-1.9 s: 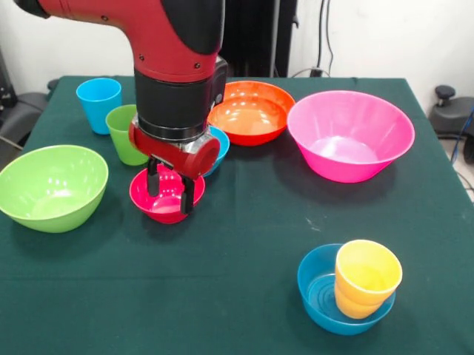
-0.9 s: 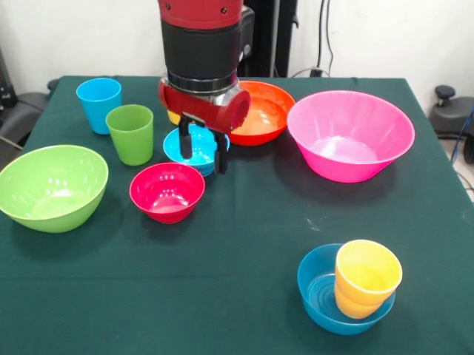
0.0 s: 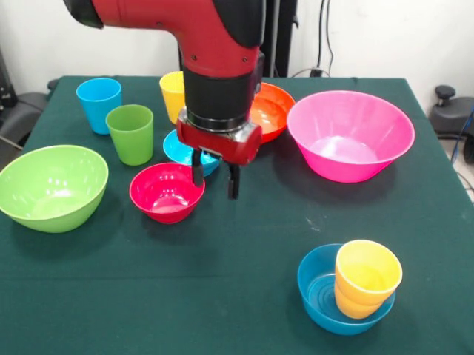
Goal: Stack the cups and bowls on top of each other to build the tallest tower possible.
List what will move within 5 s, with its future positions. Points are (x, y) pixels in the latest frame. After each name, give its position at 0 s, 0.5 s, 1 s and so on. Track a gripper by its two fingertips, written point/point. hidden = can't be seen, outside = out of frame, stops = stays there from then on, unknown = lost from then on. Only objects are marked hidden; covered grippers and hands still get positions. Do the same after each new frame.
red bowl: (167, 193) (164, 191) (159, 191) stops
gripper: (229, 197)/(204, 187) (234, 219)/(209, 209) (226, 231)/(201, 221) (223, 221)/(198, 210) (223, 196)/(197, 186) (224, 192)/(198, 182) (233, 196)/(208, 186) (232, 193)/(207, 183) (219, 187)/(194, 176) (213, 183)/(187, 172) (218, 197)/(193, 187)

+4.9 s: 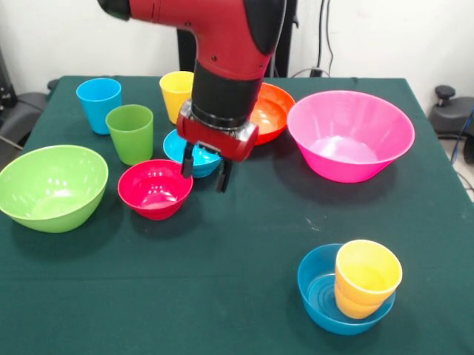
red bowl: (156, 189) (156, 189) (156, 191) (159, 187) (174, 179) (214, 202) (266, 214) (299, 199) (325, 203) (342, 216) (357, 224)
gripper: (218, 197)/(193, 187) (207, 218)/(183, 208) (201, 220)/(180, 211) (186, 207)/(186, 207) (208, 191)/(208, 191) (258, 238)/(258, 238) (314, 252)/(314, 252) (336, 226)/(336, 226) (367, 241)/(367, 241) (376, 256)/(376, 256) (390, 261)/(390, 261)

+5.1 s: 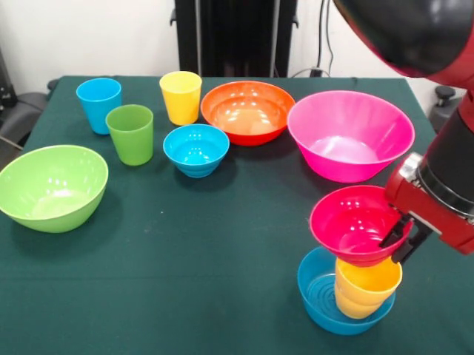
red bowl: (361, 226) (380, 226) (372, 231) (360, 233) (357, 233) (365, 235) (370, 237) stops
ribbed yellow cup: (367, 279) (367, 279) (367, 279) (358, 270) (355, 266) (357, 268) stops
gripper: (390, 261)/(390, 261) (410, 262)/(410, 262) (400, 267)/(400, 267) (383, 271)/(383, 271) (380, 271)/(380, 271) (408, 278)/(380, 254) (438, 267)/(407, 243) (468, 252)/(435, 228) outside/(452, 204) (465, 192)/(429, 167) (363, 142)/(334, 120)

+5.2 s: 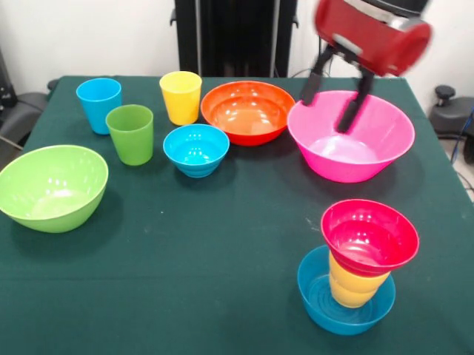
gripper: (366, 144)/(337, 122) (290, 111)/(268, 91) (232, 107)/(215, 89) (215, 115)/(202, 98) (232, 124)/(218, 108) (247, 127)/(232, 111) (301, 101)/(281, 86) (361, 108)/(334, 93) (373, 149)/(344, 131) (352, 181)/(327, 162) (351, 182)/(326, 164)

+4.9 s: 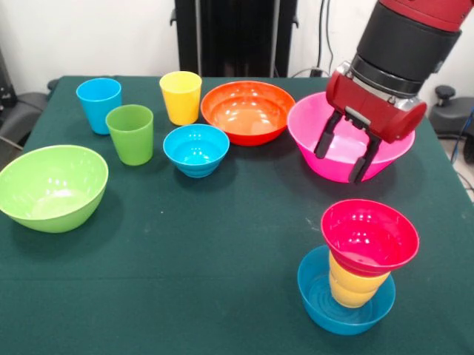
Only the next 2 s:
gripper: (349, 181)/(324, 162) (320, 141)/(297, 123) (281, 91)/(260, 75) (270, 94)/(252, 80) (247, 111)/(231, 97)

